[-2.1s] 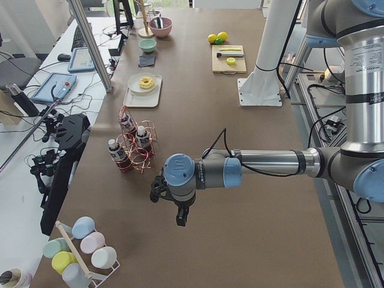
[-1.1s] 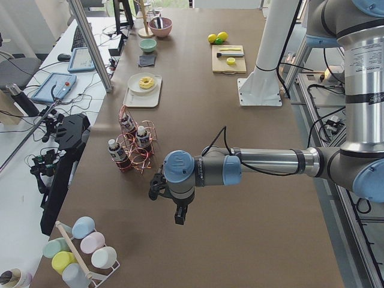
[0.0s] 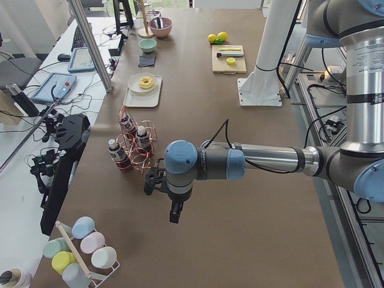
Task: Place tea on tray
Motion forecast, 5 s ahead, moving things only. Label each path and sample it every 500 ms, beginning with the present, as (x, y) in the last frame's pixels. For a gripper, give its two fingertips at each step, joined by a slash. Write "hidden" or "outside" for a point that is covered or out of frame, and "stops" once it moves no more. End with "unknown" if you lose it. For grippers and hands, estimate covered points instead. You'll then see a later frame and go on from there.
robot's left gripper: (176, 218)/(182, 195) (164, 214)/(173, 192) (159, 211)/(170, 190) (146, 181)/(157, 163) (144, 156)/(152, 140) (141, 141)/(148, 126) (140, 136)/(145, 121) (137, 136)/(142, 124) stops
robot's right gripper: (192, 9)/(190, 3) (192, 9)/(191, 3) (190, 8)/(189, 2) (186, 8)/(184, 2) (181, 19)/(178, 13) (180, 30)/(177, 24) stops

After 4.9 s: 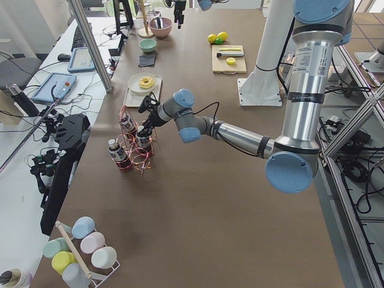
tea bottle with white cap: (143, 140) (143, 139) (141, 135) (139, 130) (149, 113) (160, 97) (175, 83) (183, 81) (189, 81) stops
robot's left gripper: (140, 135)/(143, 126) (139, 133)/(142, 127) (136, 129)/(139, 124) (132, 120)/(135, 115) (138, 102)/(141, 96) (151, 83)/(154, 78) (169, 69)/(171, 65) (180, 69)/(182, 65) (187, 69)/(188, 66) stops

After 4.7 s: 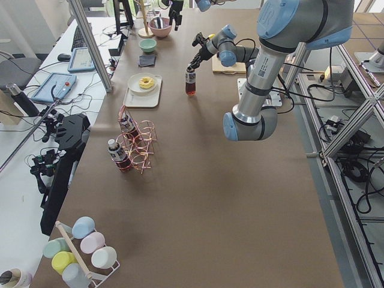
tea bottle with white cap: (190, 82) (190, 83) (190, 84) (190, 85) hidden hidden (190, 85) (190, 85) (190, 85) (188, 81) (178, 78)
robot's left gripper: (188, 70)/(190, 67) (188, 71)/(190, 68) (188, 71)/(191, 64) (182, 69)/(187, 59) (169, 90)/(175, 78) (163, 135)/(171, 121) (159, 156)/(168, 141) (158, 156)/(167, 141) (158, 156)/(167, 141) (158, 155)/(167, 140) (160, 161)/(167, 145)
robot's right gripper: (176, 33)/(171, 28) (176, 33)/(171, 28) (176, 33)/(171, 28) (175, 34)/(171, 29) (177, 46)/(172, 41) (185, 59)/(180, 52) (192, 69)/(187, 61) (191, 75)/(187, 67) (189, 77)/(186, 71) (187, 73)/(185, 70) (176, 65)/(174, 62)

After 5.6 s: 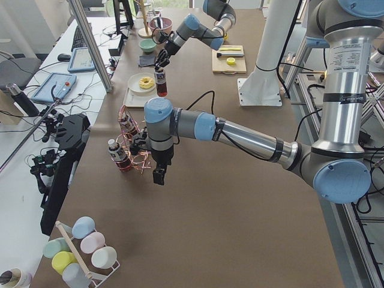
tea bottle with white cap: (161, 82) (149, 87) (143, 89) stops
robot's left gripper: (161, 183)/(168, 165) (164, 188)/(170, 169) (165, 189)/(171, 170) (164, 189)/(170, 169) (164, 188)/(170, 168) (167, 193)/(172, 173) (180, 210)/(183, 189) (181, 215)/(183, 193) (181, 214)/(183, 193) (184, 216)/(185, 194) (185, 217)/(186, 195)
robot's right gripper: (157, 70)/(156, 67) (142, 76)/(141, 73) (135, 80)/(135, 76) (134, 80)/(134, 76) (135, 76)/(134, 68) (144, 59)/(144, 52) (160, 38)/(162, 32) (180, 24)/(180, 17) (188, 13)/(187, 7) (193, 9)/(193, 4) (194, 9)/(193, 4)

